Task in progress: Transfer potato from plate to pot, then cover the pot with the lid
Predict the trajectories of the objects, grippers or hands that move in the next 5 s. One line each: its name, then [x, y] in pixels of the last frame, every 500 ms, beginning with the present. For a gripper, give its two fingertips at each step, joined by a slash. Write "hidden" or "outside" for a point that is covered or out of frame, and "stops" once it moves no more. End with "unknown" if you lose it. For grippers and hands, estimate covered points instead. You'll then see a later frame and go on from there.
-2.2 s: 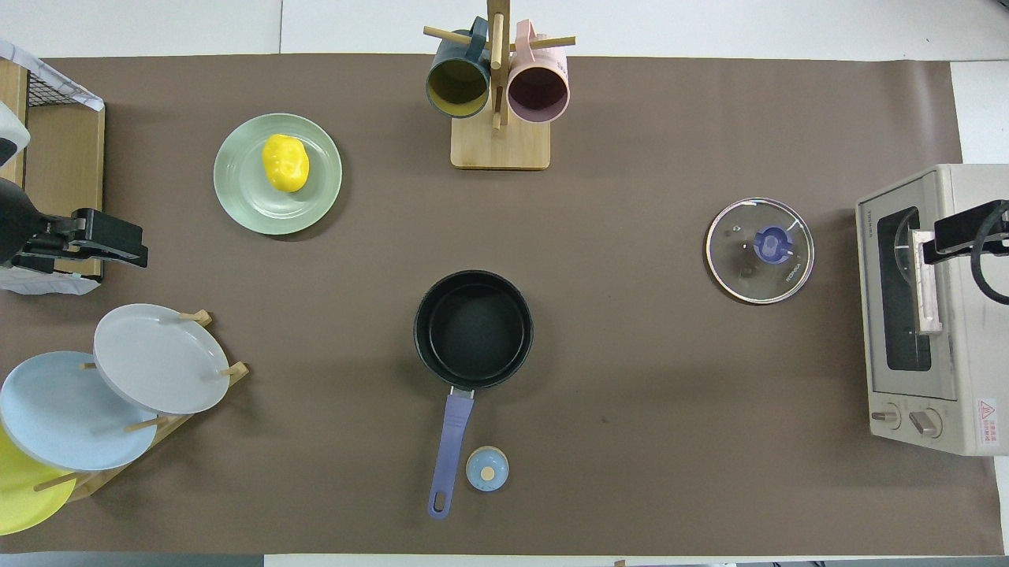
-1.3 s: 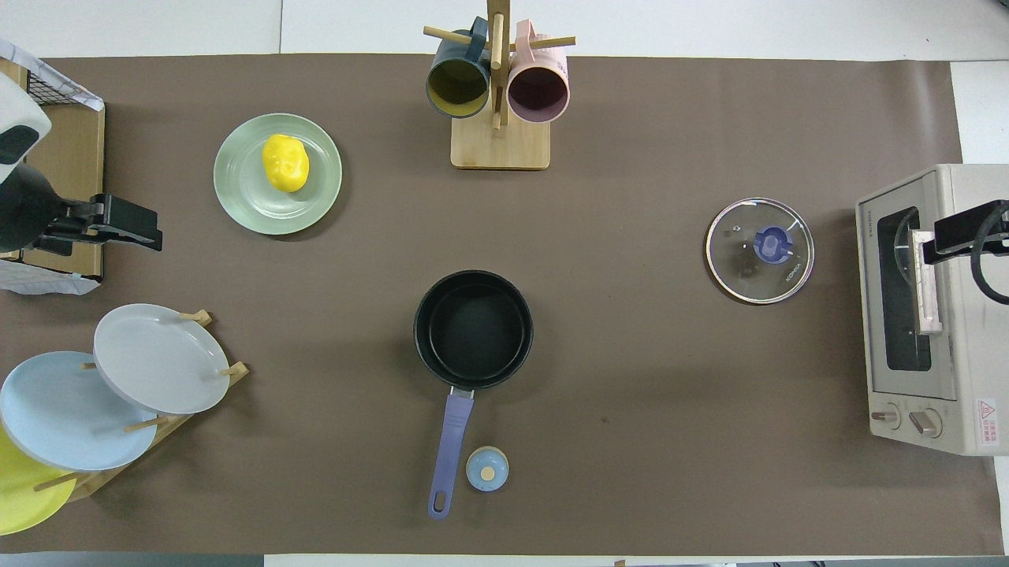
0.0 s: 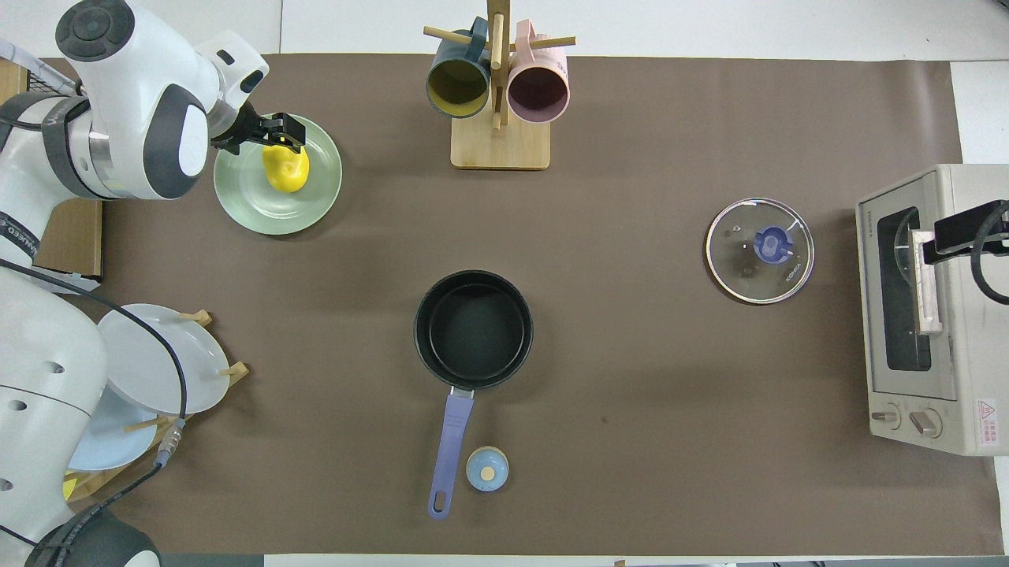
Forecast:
yellow potato: [285, 162] [285, 162] [285, 162] [287, 164] [285, 164] [274, 159] [340, 220] [414, 287] [475, 341] stops
robot's left gripper: [293, 144]/[236, 146] [300, 148]/[244, 150] [307, 156]/[253, 157] [316, 157]/[263, 158] [307, 155]/[270, 155] [296, 145]/[256, 148] [381, 207]/[332, 221] [485, 298]/[441, 314] [486, 317]/[446, 331] [491, 317]/[453, 331] [493, 320]/[455, 333]
robot's right gripper: outside/[930, 254] outside/[930, 254] outside/[930, 254] outside/[930, 254] outside/[930, 254] [968, 228]/[885, 235] [866, 195]/[797, 207] [805, 217]/[750, 227] [798, 223]/[743, 232] [794, 232]/[741, 245] [786, 238]/[744, 250]

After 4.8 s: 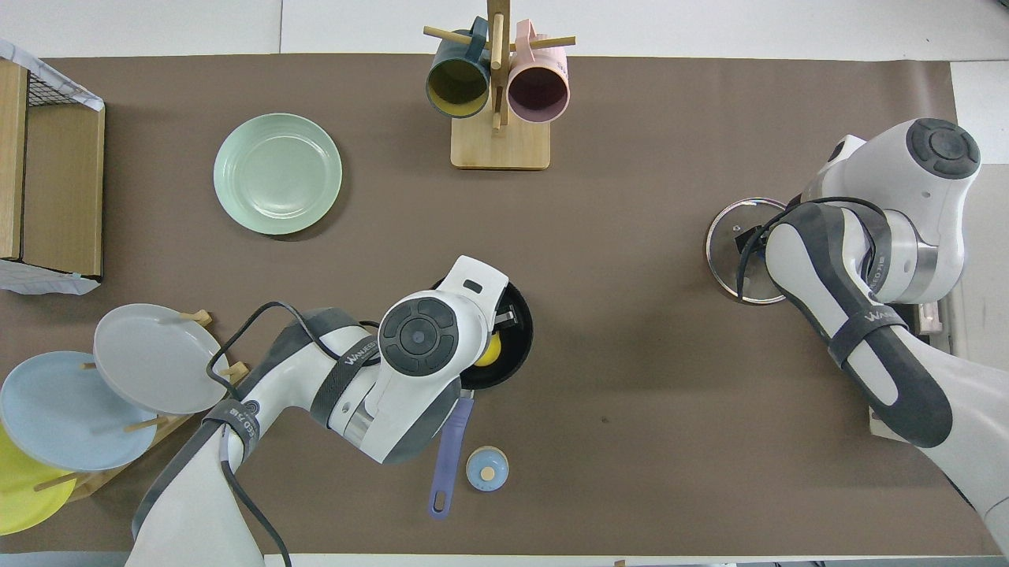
glass lid with blue knob: [760, 250] [761, 249] [761, 249] [743, 246] [675, 243] [557, 266] [484, 321] [471, 328] stops
robot's left gripper: [494, 319]/[457, 332] [490, 325]/[453, 337] [503, 321]/[450, 338] [476, 311]/[416, 324] [374, 269]/[301, 282] [213, 246]/[133, 249] [177, 248]/[94, 251] [122, 244]/[33, 251] [132, 245]/[43, 250] stops
robot's right gripper: [791, 236]/[741, 250] [781, 241]/[746, 252] [779, 243]/[746, 254] [760, 237]/[726, 249] [696, 234]/[657, 242] [581, 260]/[538, 260] [502, 308]/[458, 307] [495, 319]/[452, 318] [500, 313]/[454, 312] [632, 252]/[562, 249] [757, 241]/[682, 240]

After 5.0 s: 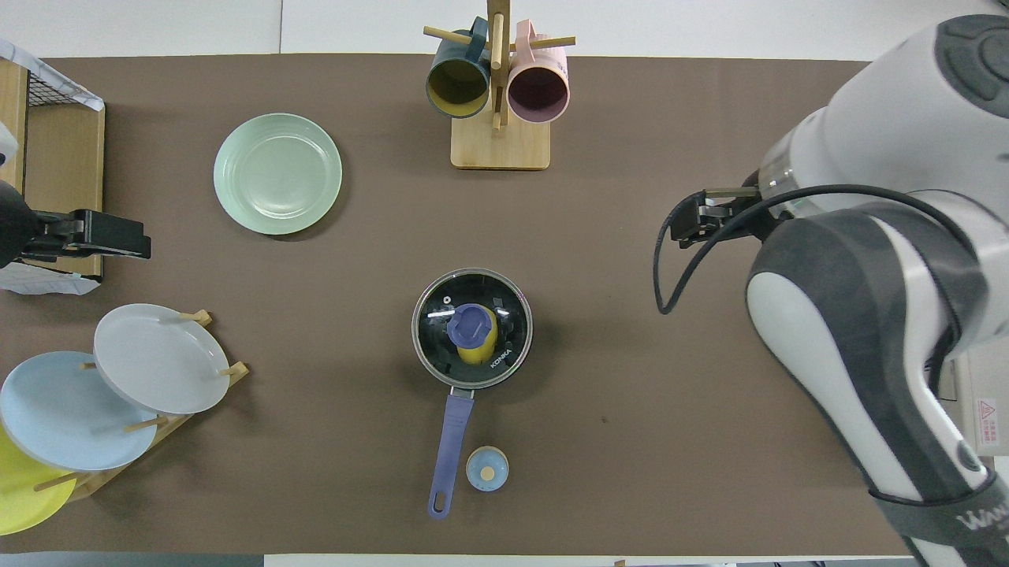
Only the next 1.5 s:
robot's left gripper: [139, 245]/[50, 249] [139, 243]/[51, 245] [129, 244]/[42, 246] [135, 267]/[49, 269]
robot's right gripper: [761, 240]/[685, 240] [915, 246]/[832, 247] [948, 263]/[863, 264] [978, 268]/[893, 267]

